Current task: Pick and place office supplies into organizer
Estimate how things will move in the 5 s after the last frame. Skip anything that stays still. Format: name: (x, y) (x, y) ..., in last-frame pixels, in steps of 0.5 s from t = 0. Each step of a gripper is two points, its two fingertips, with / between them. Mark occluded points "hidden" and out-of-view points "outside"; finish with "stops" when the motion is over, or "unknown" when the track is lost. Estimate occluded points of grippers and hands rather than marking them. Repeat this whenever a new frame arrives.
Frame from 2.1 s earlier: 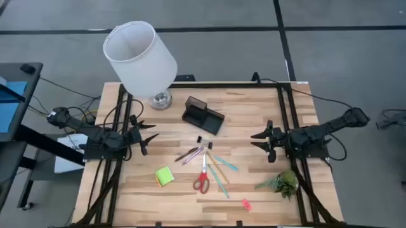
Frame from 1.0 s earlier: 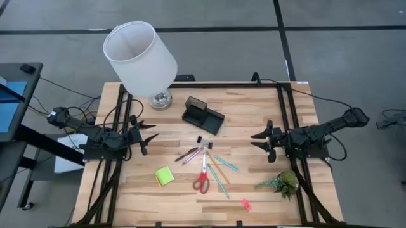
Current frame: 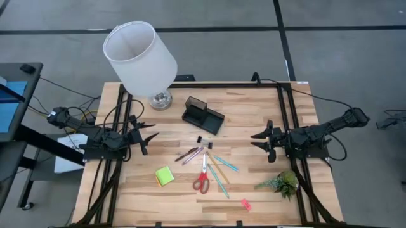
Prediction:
robot's left gripper: (157, 125)/(159, 133) (160, 135)/(161, 142) (160, 139)/(161, 146) (160, 148)/(158, 155) (163, 140)/(164, 147) (164, 138)/(165, 145) stops
robot's right gripper: (250, 142)/(250, 137) (250, 142)/(250, 137) (250, 142)/(250, 137) (250, 142)/(250, 137) (251, 140)/(251, 136) (247, 134)/(248, 128) (229, 145)/(231, 141) (223, 161)/(225, 157) (225, 167)/(227, 163) (224, 165)/(226, 162) (223, 162)/(225, 159)

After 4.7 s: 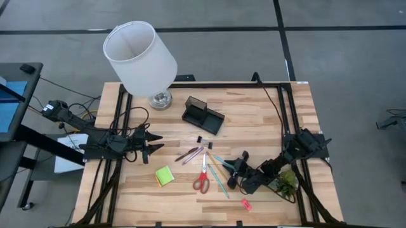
light blue pen: (226, 163) (224, 158) (223, 152) (218, 132) (212, 108) hidden hidden hidden hidden hidden hidden
robot's left gripper: (163, 138)/(165, 144) (163, 138)/(165, 144) (163, 138)/(165, 144) (163, 138)/(165, 144) (163, 138)/(164, 145) (163, 139)/(164, 145) (163, 139)/(164, 145) (162, 139)/(164, 146) (162, 143)/(164, 149) (171, 152)/(171, 159) (180, 153)/(182, 161)
robot's right gripper: (223, 163)/(225, 159) (224, 160)/(225, 159) (222, 156)/(222, 156) (214, 128)/(214, 127) (210, 106)/(210, 105) (200, 105)/(201, 104) (197, 109)/(198, 107) (196, 108)/(196, 105) (194, 112)/(194, 109) (208, 149)/(206, 146) (217, 141)/(214, 139)

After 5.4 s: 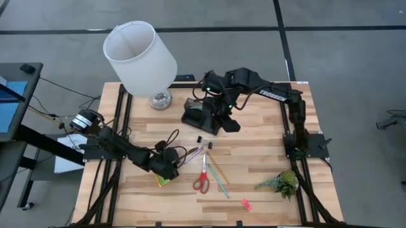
dark brown pen: (187, 154) (187, 153) (187, 152) (181, 133) (188, 106) hidden hidden hidden hidden hidden hidden
robot's left gripper: (177, 154)/(179, 160) (177, 153)/(179, 157) (179, 154)/(180, 155) (177, 133)/(177, 133) (173, 105)/(173, 105) (177, 102)/(177, 102) (182, 98)/(181, 99) (187, 99)/(184, 100) (186, 90)/(183, 93) (173, 106)/(174, 113) (166, 132)/(167, 138)
robot's right gripper: (214, 132)/(212, 130) (215, 139)/(214, 136) (214, 138)/(213, 136) (213, 135)/(212, 133) (219, 125)/(219, 122) (220, 125)/(220, 122) (221, 126)/(220, 123) (221, 126)/(220, 123) (226, 121)/(225, 118) (233, 135)/(231, 131) (232, 145)/(232, 142)

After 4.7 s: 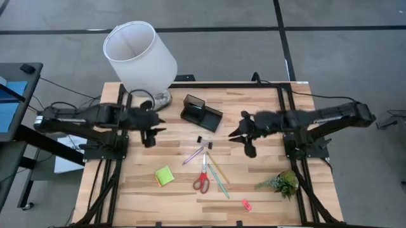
robot's left gripper: (165, 123)/(166, 129) (169, 136)/(170, 142) stops
robot's right gripper: (228, 140)/(228, 137) (233, 149)/(234, 147) (218, 163)/(220, 161) (213, 165)/(214, 163) (212, 167)/(214, 165) (212, 162)/(214, 159) (215, 159)/(217, 157) (214, 159)/(216, 157) (218, 155)/(220, 154) (218, 156)/(220, 154) (222, 155)/(224, 153)

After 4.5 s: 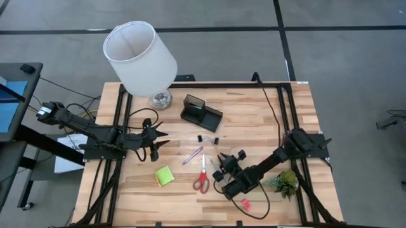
robot's left gripper: (169, 135)/(170, 140) (169, 135)/(170, 140) (167, 135)/(169, 140) (167, 135)/(169, 140) (167, 135)/(169, 140) (167, 135)/(169, 140) (168, 134)/(169, 140) (180, 143)/(180, 148) (203, 146)/(202, 151) (211, 147)/(210, 152) (212, 148)/(211, 153)

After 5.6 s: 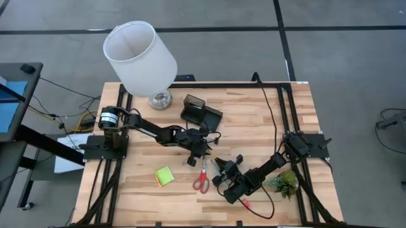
yellow pencil: (219, 163) (217, 163) (213, 161) (210, 157) (207, 153) (206, 151) hidden hidden hidden hidden hidden
robot's left gripper: (211, 151)/(210, 154) (210, 153)/(209, 155) (210, 153)/(209, 156) (210, 153)/(209, 155) (208, 153)/(208, 154) (207, 137)/(207, 137) (190, 102)/(190, 102) (180, 94)/(179, 94) (183, 95)/(183, 95) (190, 96)/(188, 98) (188, 84)/(185, 85)

